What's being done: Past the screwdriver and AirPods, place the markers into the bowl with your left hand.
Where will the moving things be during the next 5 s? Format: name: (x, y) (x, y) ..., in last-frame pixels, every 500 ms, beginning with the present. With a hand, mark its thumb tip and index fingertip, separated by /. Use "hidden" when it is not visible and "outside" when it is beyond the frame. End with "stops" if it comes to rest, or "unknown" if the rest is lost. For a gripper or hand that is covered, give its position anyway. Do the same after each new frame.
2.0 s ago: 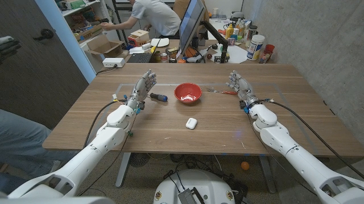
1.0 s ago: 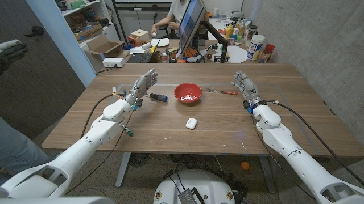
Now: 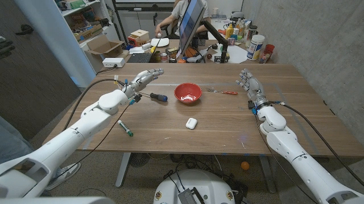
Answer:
left robot hand: (158, 78)/(163, 72) (158, 80)/(163, 72) (159, 81)/(163, 72) (158, 87)/(163, 76) (154, 95)/(163, 84) (149, 104)/(161, 95) (146, 113)/(158, 105) (144, 116)/(157, 107) (142, 121)/(155, 111) (138, 127)/(151, 117) (134, 130)/(146, 120)

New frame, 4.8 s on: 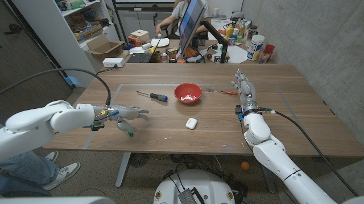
left robot hand: (136, 130)/(148, 120) (131, 131)/(143, 120) (127, 131)/(139, 119) (125, 131)/(137, 119) (124, 134)/(136, 122) (122, 136)/(133, 123) (120, 134)/(131, 121) (120, 133)/(131, 120) (120, 134)/(133, 120) (121, 135)/(133, 122) (122, 135)/(131, 124)

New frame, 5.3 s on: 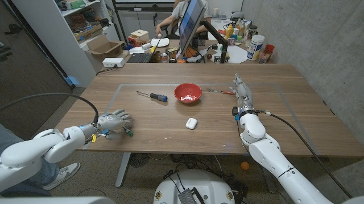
green-capped marker: (125, 128) (126, 128) (127, 128) (129, 126) (130, 124) (131, 119) (134, 112) (136, 105) (140, 98) (143, 92) (147, 88)
left robot hand: (122, 134)/(130, 125) (124, 131)/(129, 124) (126, 130)/(128, 125) (128, 128)/(129, 123) (128, 125)/(130, 121) (130, 121)/(131, 117) (132, 114)/(133, 110) (135, 106)/(136, 103) (139, 99)/(139, 96) (142, 94)/(142, 90) (146, 90)/(147, 86)

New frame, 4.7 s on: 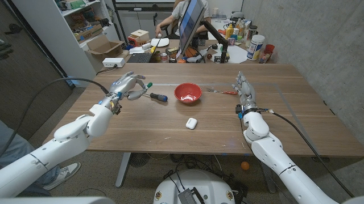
green-capped marker: (145, 90) (149, 87) (158, 82) (164, 79) (170, 76) (174, 76) (176, 76) (181, 77) (187, 80) (190, 83) (191, 84)
left robot hand: (143, 92)/(144, 88) (147, 88)/(148, 84) (158, 83)/(157, 79) (163, 79)/(164, 76) (168, 77)/(169, 73) (172, 76)/(173, 73) (174, 76)/(176, 73) (179, 78)/(181, 74) (185, 80)/(187, 76) (188, 82)/(190, 79) (189, 83)/(191, 80)
right robot hand: (233, 85)/(237, 78) (233, 86)/(238, 78) (234, 86)/(238, 79) (235, 86)/(239, 79) (236, 86)/(240, 79) (237, 87)/(241, 80) (238, 88)/(242, 81) (239, 88)/(244, 81) stops

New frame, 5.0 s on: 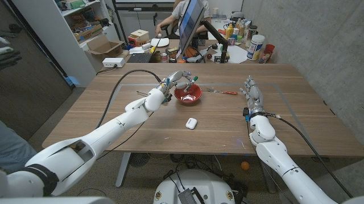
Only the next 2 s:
green-capped marker: (191, 84) (192, 85) (192, 90) (190, 92) (188, 94)
left robot hand: (189, 83)/(191, 80) (190, 84)/(191, 81) (191, 84)/(191, 80) (186, 79)/(185, 76) (181, 74)/(178, 71)

